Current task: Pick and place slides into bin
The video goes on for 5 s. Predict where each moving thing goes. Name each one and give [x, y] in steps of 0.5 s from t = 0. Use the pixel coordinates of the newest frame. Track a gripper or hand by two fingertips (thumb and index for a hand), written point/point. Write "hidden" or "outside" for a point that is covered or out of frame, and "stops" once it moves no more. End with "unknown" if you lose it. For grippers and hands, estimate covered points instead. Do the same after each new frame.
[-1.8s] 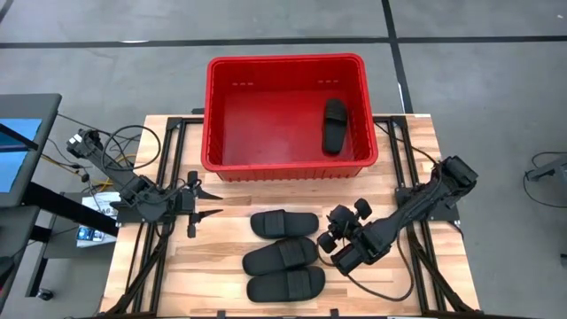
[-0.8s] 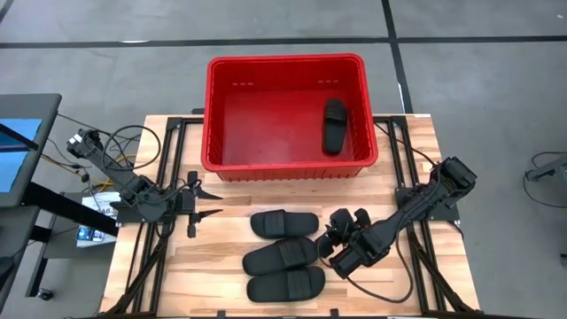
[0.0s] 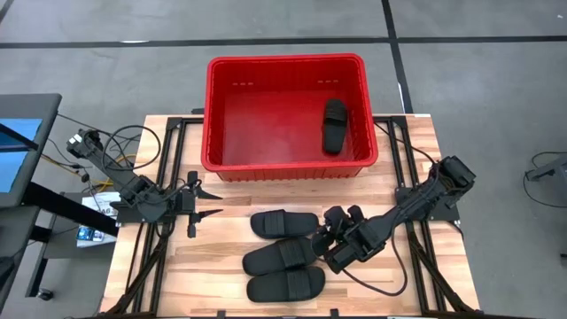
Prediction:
black slide sandal: [284, 224] [284, 224] [285, 224] [285, 224] [285, 224] [285, 224] [286, 225] [286, 225] [288, 224] [290, 221] [290, 213]
robot's right gripper: [318, 225]/[325, 219] [317, 226]/[324, 220] [317, 227]/[324, 221] [315, 224]/[322, 219] [313, 224]/[320, 219] [313, 224]/[320, 218] [312, 227]/[319, 222] [317, 225]/[318, 224] [320, 218]/[320, 218] [320, 210]/[320, 210] [322, 200]/[322, 200]

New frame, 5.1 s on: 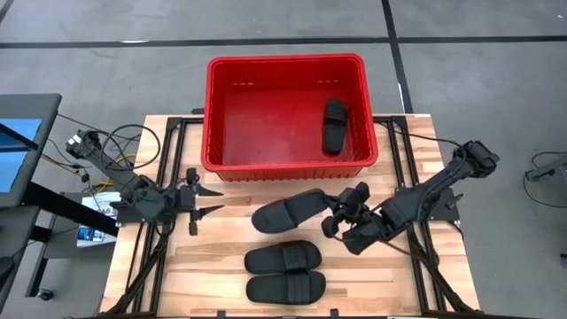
black slide sandal: [290, 211] [299, 189] [306, 167] [309, 164] [310, 164] [310, 164] [310, 164] [315, 163] [313, 166] stops
robot's left gripper: [224, 195]/[225, 205] [226, 169]/[228, 179] [245, 166]/[245, 174] [268, 168]/[268, 176] [276, 174]/[276, 183] [266, 165]/[267, 173] [268, 163]/[270, 171] [277, 166]/[279, 174] [273, 168]/[275, 176] [273, 168]/[274, 176] [271, 162]/[274, 174]
robot's right gripper: [323, 197]/[323, 197] [335, 175]/[335, 175] [343, 159]/[343, 159] [347, 154]/[347, 154] [348, 155]/[348, 155] [349, 154]/[349, 154] [348, 154]/[348, 154] [350, 153]/[350, 153] [348, 155]/[348, 155] stops

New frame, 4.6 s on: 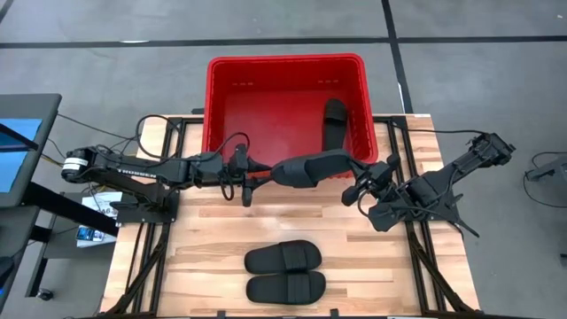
black slide sandal: [311, 168] [311, 168] [311, 168] [310, 168] [304, 166] [292, 143] [288, 128] [294, 125] [299, 121] [302, 130] [297, 135]
robot's left gripper: [272, 168]/[274, 177] [272, 164]/[275, 176] [281, 172]/[283, 182] [282, 173]/[282, 174] [274, 167]/[274, 168] [262, 152]/[263, 153] [258, 114]/[258, 116] [281, 103]/[281, 104] [276, 106]/[276, 108] [282, 116]/[282, 117] [281, 119]/[281, 120]
robot's right gripper: [348, 159]/[348, 159] [348, 159]/[348, 159] [348, 158]/[348, 158] [348, 158]/[348, 158] [344, 163]/[350, 158] [340, 172]/[350, 161] [344, 176]/[351, 166] [348, 186]/[351, 176] [353, 186]/[356, 176] stops

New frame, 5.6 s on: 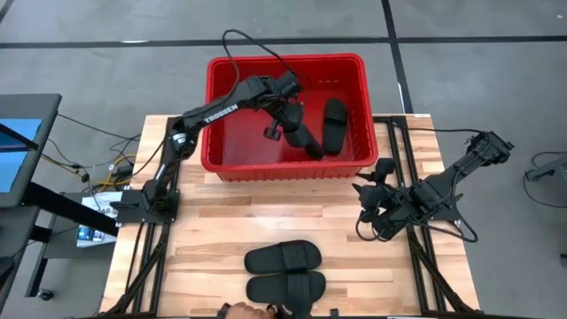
black slide sandal: [303, 137] [306, 133] [305, 124] [303, 112] [286, 102] [282, 101] [287, 112] [284, 133] [287, 142] [293, 143] [296, 143]
robot's left gripper: [290, 119]/[290, 120] [295, 116]/[295, 117] [287, 112]/[286, 113] [287, 91]/[287, 92] [255, 102]/[256, 103] [253, 91]/[253, 92] [272, 102]/[272, 104] [274, 118]/[274, 119] [279, 127]/[279, 128] [285, 128]/[285, 129] [287, 124]/[287, 126]

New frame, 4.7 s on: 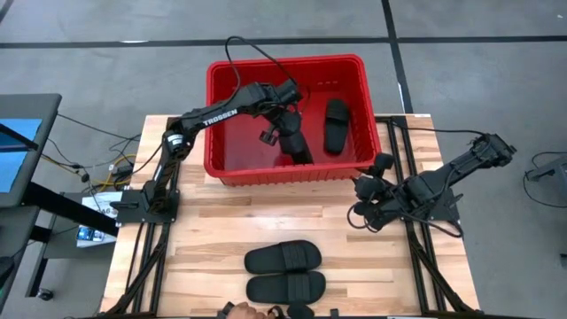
human hand: [274, 317]/[270, 313] [278, 317]/[276, 307] [285, 316]/[283, 304] [286, 315]/[285, 302] [289, 315]/[288, 300] [292, 314]/[291, 298] [291, 314]/[291, 296] [283, 317]/[277, 302] outside outside outside
robot's left gripper: [288, 127]/[287, 128] [290, 123]/[289, 124] [294, 117]/[293, 120] [295, 119]/[293, 121] [297, 115]/[293, 122] [303, 110]/[299, 118] [305, 99]/[302, 108] [298, 77]/[298, 87] [295, 71]/[296, 84] [269, 85]/[267, 98] [258, 87]/[254, 99]

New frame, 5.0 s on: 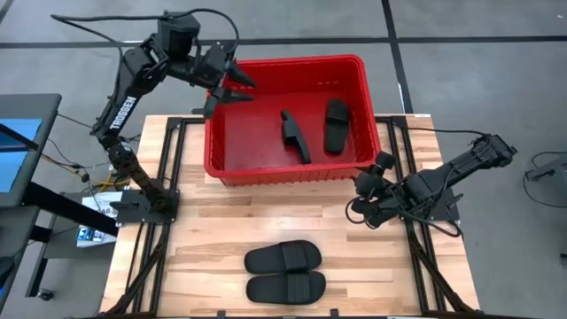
human hand: outside outside outside [251, 313]/[244, 296] [253, 314]/[247, 300] [256, 317]/[251, 308] [254, 315]/[253, 306] [249, 311]/[252, 297] [261, 310]/[266, 294] [256, 313]/[261, 299] [240, 317]/[246, 307]
robot's left gripper: [258, 87]/[254, 99] [252, 83]/[250, 94] [268, 82]/[270, 91] [279, 95]/[281, 104] [283, 113]/[283, 122] [280, 110]/[280, 118] [279, 114]/[279, 115] [281, 95]/[281, 95] [289, 104]/[289, 104] [293, 114]/[293, 114] [284, 125]/[284, 125]

